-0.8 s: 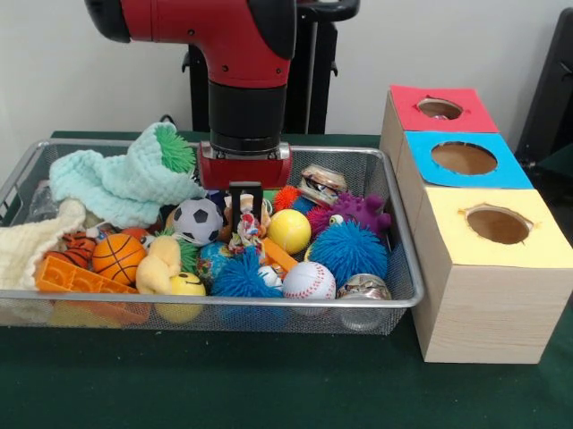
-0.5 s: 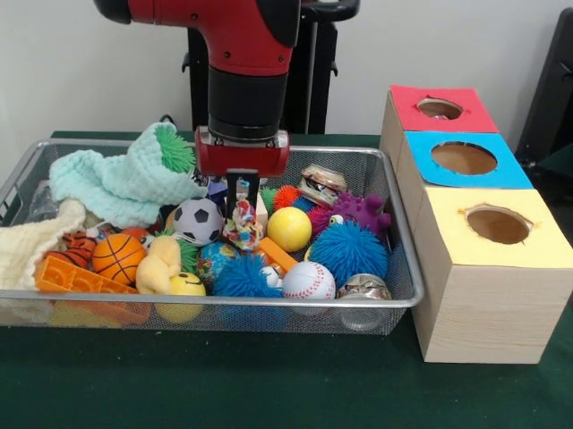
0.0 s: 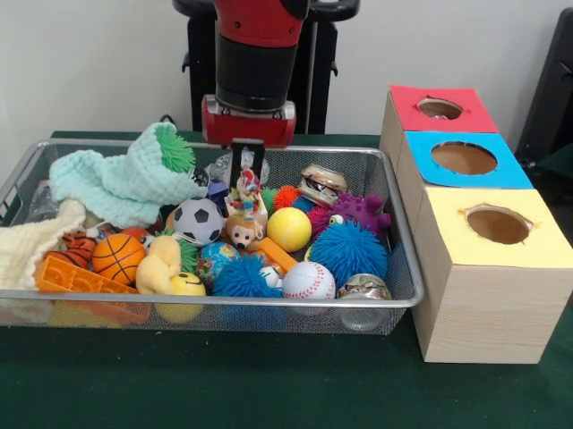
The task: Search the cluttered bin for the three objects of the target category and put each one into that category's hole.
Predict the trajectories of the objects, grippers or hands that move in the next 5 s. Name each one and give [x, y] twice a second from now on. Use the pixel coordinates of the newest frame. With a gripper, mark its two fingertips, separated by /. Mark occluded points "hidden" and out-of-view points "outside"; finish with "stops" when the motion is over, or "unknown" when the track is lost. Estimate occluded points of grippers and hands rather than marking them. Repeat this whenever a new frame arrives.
multicolored knotted rope toy: [245, 195] [261, 138] [292, 122] [312, 113] [314, 113] [308, 114] [308, 128] [307, 141] [305, 147] [309, 142] [318, 120]
gripper: [242, 187]/[241, 187] [256, 138]/[256, 138] [286, 119]/[285, 119] [312, 110]/[311, 110] [310, 112]/[309, 112] [304, 113]/[304, 113] [304, 124]/[304, 124] [302, 143]/[302, 143] [299, 145]/[298, 145] [303, 144]/[302, 144] [315, 113]/[315, 113]

